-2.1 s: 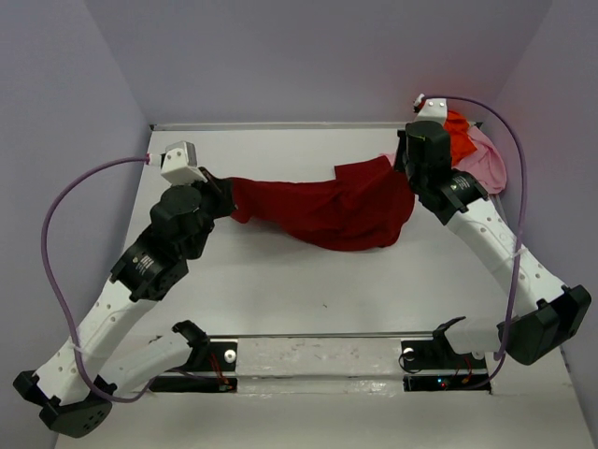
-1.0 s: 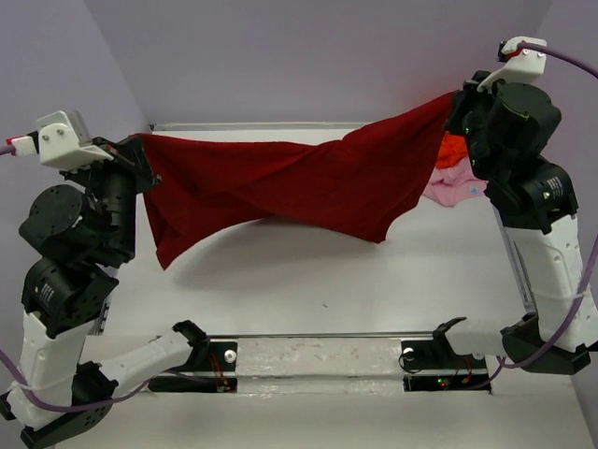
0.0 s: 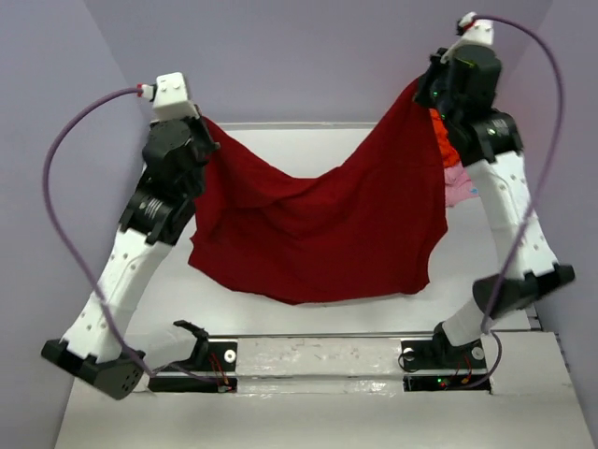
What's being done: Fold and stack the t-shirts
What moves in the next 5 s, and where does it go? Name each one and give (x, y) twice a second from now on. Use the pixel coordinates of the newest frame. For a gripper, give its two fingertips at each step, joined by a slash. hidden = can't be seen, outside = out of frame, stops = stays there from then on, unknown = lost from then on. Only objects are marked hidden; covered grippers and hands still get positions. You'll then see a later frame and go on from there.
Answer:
dark red t-shirt: (325, 219) (290, 154) (305, 171) (304, 195) (299, 219) (306, 203) (322, 160) (307, 186) (316, 172) (286, 227) (282, 217)
left gripper: (203, 124)/(206, 128) (200, 96)/(203, 100) (143, 148)/(145, 152) (176, 138)/(179, 142) (209, 132)/(212, 135) (209, 125)/(211, 128) (186, 118)/(189, 121) (163, 110)/(165, 115) (187, 28)/(190, 33) (215, 136)/(218, 138) (215, 127)/(218, 129)
right gripper: (420, 82)/(419, 87) (424, 76)/(422, 80) (489, 109)/(487, 113) (454, 110)/(452, 114) (399, 124)/(397, 127) (399, 115)/(397, 119) (435, 92)/(433, 96) (490, 83)/(488, 88) (436, 11)/(435, 16) (372, 144)/(370, 147) (378, 123)/(376, 126)

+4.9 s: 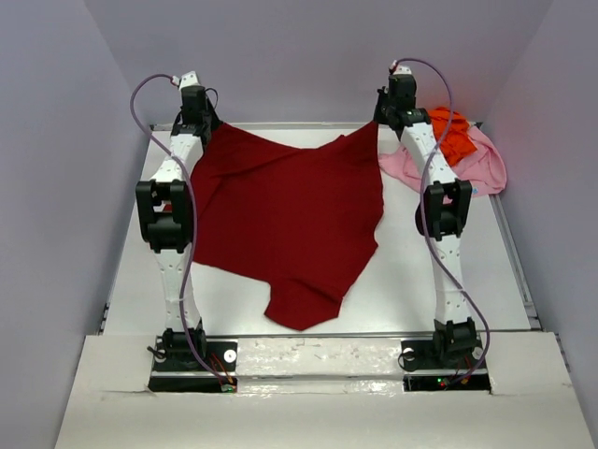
dark red t-shirt: (282, 217) (281, 215) (280, 224) (279, 229) (278, 232) (278, 232) (281, 229) (289, 221) stops
left gripper: (217, 125)/(220, 127) (207, 132)/(210, 135) (197, 149)/(200, 152) (185, 160)/(199, 155) (174, 166)/(201, 152) (217, 152)/(240, 139) (220, 164)/(242, 152) (214, 163)/(236, 152) (215, 167)/(237, 156) stops
right gripper: (377, 120)/(376, 123) (378, 138)/(377, 141) (384, 166)/(383, 170) (383, 174)/(379, 192) (380, 175)/(374, 208) (361, 166)/(357, 194) (351, 156)/(347, 183) (371, 140)/(364, 163) (372, 130)/(366, 156) (343, 138)/(337, 165) (334, 152)/(330, 179)

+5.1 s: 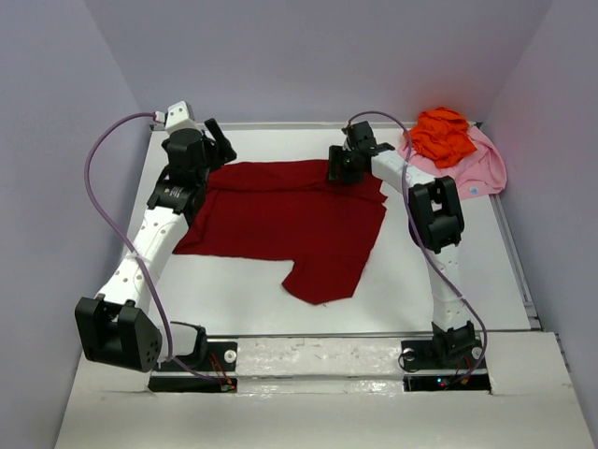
dark red t-shirt: (288, 218) (300, 208) (325, 197) (325, 197) (325, 197) (325, 197) (325, 197) (325, 197) (324, 198) (315, 203) (307, 205)
left gripper: (212, 166)/(235, 156) (207, 166)/(230, 154) (215, 173)/(237, 162) (238, 206)/(258, 196) (238, 225)/(257, 215) (242, 215)/(258, 207) (246, 225)/(259, 220) (242, 225)/(255, 221) (237, 230)/(242, 230) (203, 237)/(208, 233) (196, 234)/(203, 222)
right gripper: (333, 154)/(329, 181) (349, 140)/(341, 166) (381, 130)/(371, 155) (378, 131)/(368, 157) (377, 133)/(365, 159) (377, 133)/(365, 159) (377, 133)/(364, 159) (377, 133)/(364, 159) (377, 133)/(364, 159) (374, 133)/(361, 159) (372, 135)/(358, 160)

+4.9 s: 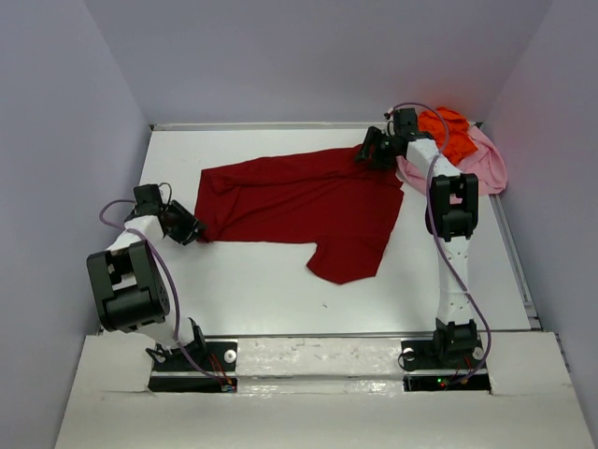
left gripper: (198, 239)/(205, 228) (184, 198)/(196, 185) (200, 188)/(212, 175) (211, 186)/(223, 174) (216, 186)/(229, 175) (217, 186)/(230, 175) (217, 186)/(230, 175) (218, 186)/(231, 175) (218, 186)/(231, 175) (221, 186)/(234, 175) (224, 187)/(238, 176)
right gripper: (371, 134)/(357, 159) (376, 140)/(364, 166) (377, 138)/(367, 162) (373, 131)/(366, 151) (376, 141)/(371, 156) (377, 152)/(373, 159) (373, 148)/(368, 168) (367, 145)/(363, 173) (359, 144)/(356, 171) (366, 147)/(363, 173) (395, 169)/(389, 194)

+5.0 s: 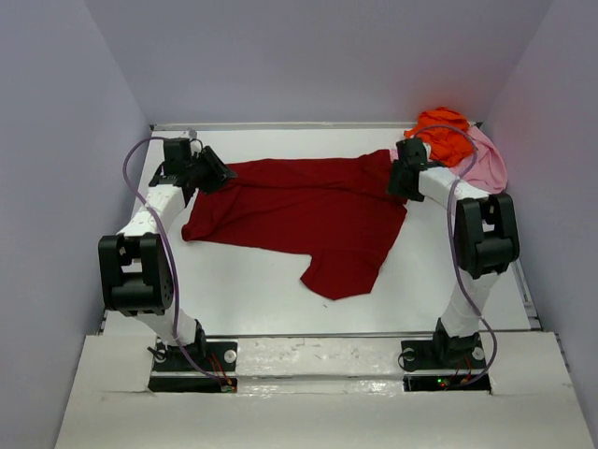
right gripper: (394, 168)/(389, 194) (397, 176)/(393, 194) (400, 184)/(396, 194) (399, 190)/(397, 193) (395, 187)/(393, 190) (390, 181)/(388, 185) (382, 177)/(380, 181) (373, 183)/(371, 187) stops

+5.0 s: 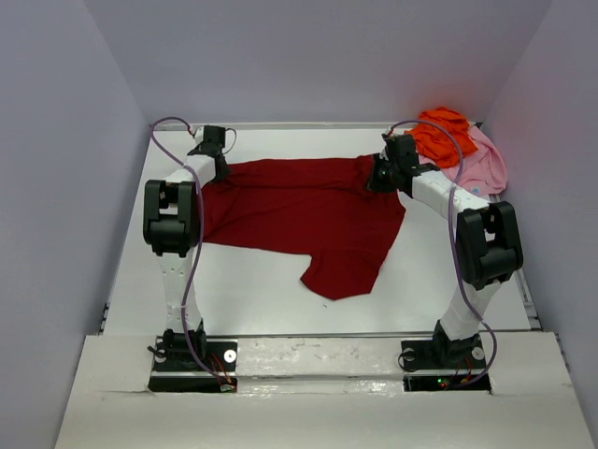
dark red t-shirt: (307, 214) (306, 213) (291, 220) (287, 214) (282, 196) (290, 185) (293, 173) (300, 167) (307, 112) (321, 150) (333, 180)
left gripper: (223, 179)/(226, 178) (227, 152)/(230, 152) (214, 150)/(217, 151) (197, 141)/(200, 144) (161, 126)/(164, 130) (138, 117)/(141, 121) (120, 96)/(123, 100) (161, 62)/(164, 67) (147, 72)/(149, 77) (172, 54)/(174, 59) (192, 39)/(194, 44)
right gripper: (370, 185)/(368, 189) (372, 182)/(370, 186) (377, 175)/(376, 179) (388, 148)/(386, 152) (419, 98)/(417, 103) (454, 68)/(452, 73) (468, 31)/(466, 36) (445, 23)/(443, 28) (462, 37)/(460, 41) (441, 27)/(439, 31) (424, 19)/(422, 23)

